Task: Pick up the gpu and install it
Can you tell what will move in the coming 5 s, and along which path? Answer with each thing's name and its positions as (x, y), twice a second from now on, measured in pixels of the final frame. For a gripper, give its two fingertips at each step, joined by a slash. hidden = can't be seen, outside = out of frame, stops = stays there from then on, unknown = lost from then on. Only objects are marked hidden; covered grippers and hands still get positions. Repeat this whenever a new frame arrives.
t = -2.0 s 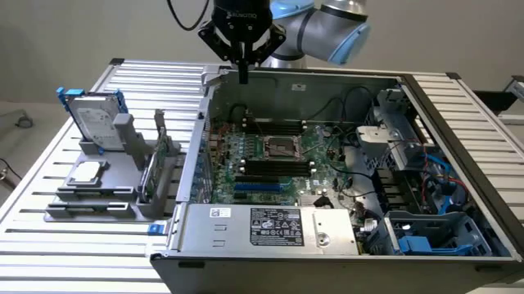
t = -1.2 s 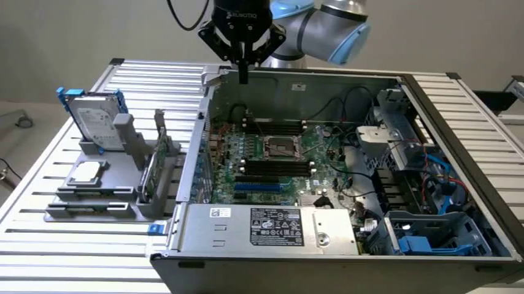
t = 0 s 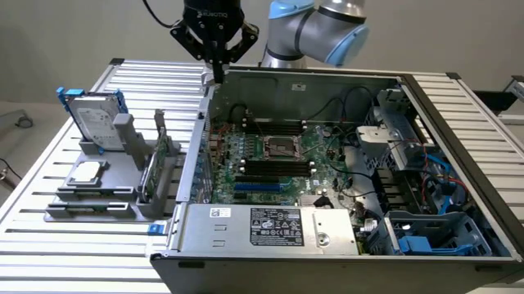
gripper: (218, 80)/(218, 80) (204, 80)/(204, 80) (190, 80)/(190, 80) (177, 80)/(176, 80) (163, 81)/(163, 81) (150, 82)/(149, 82) (142, 85)/(141, 85) stops

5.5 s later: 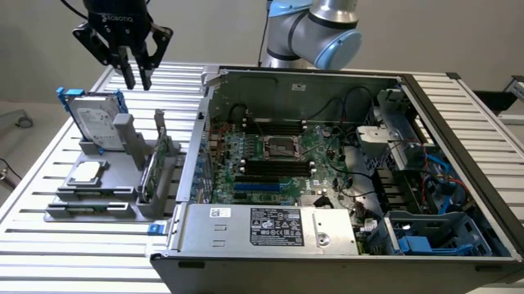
gripper: (146, 88)/(133, 87) (148, 92)/(132, 91) (148, 100)/(132, 99) (148, 107)/(132, 107) (148, 115)/(131, 115) (148, 123)/(131, 123) (148, 130)/(132, 130) (149, 135)/(133, 135) (150, 139)/(134, 138) (151, 143)/(136, 142) (153, 146)/(137, 145)

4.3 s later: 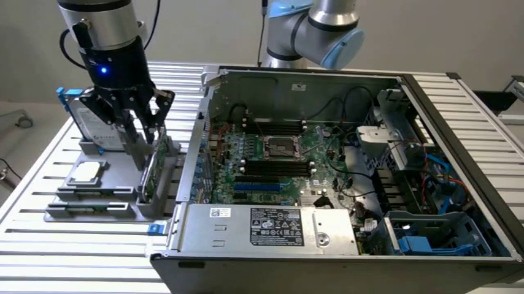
gripper: (151, 141)/(135, 141) (152, 145)/(137, 144) (153, 148)/(138, 148) (155, 151)/(140, 151) (156, 155)/(141, 154) (157, 158)/(143, 157) (158, 160)/(144, 160) (159, 162)/(145, 161) stops

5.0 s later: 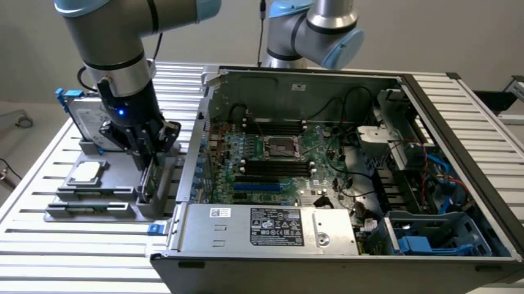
graphics card: (152, 167) (152, 167) (151, 165) (149, 160) (147, 155) (145, 150) (142, 142) (138, 133) (135, 124) (141, 116) (147, 107)
gripper: (157, 162)/(148, 162) (157, 162)/(149, 162) (157, 162)/(148, 161) (156, 157)/(147, 157) (153, 149)/(144, 149) (150, 141)/(140, 141) (146, 132)/(137, 131) (143, 122)/(133, 122) (139, 112)/(129, 111) (138, 100)/(127, 100) (147, 88)/(136, 88)

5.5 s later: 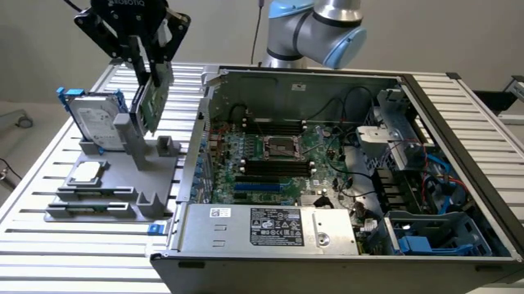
graphics card: (152, 99) (169, 97) (184, 95) (199, 95) (215, 97) (231, 100) (247, 105) (263, 109) (278, 112) (283, 114) (284, 114)
gripper: (161, 82)/(150, 82) (177, 80)/(166, 80) (193, 80)/(182, 79) (208, 80)/(197, 79) (224, 81)/(213, 80) (239, 85)/(228, 84) (254, 89)/(244, 89) (268, 93)/(258, 93) (282, 97)/(272, 97) (287, 98)/(277, 98) (287, 98)/(277, 98)

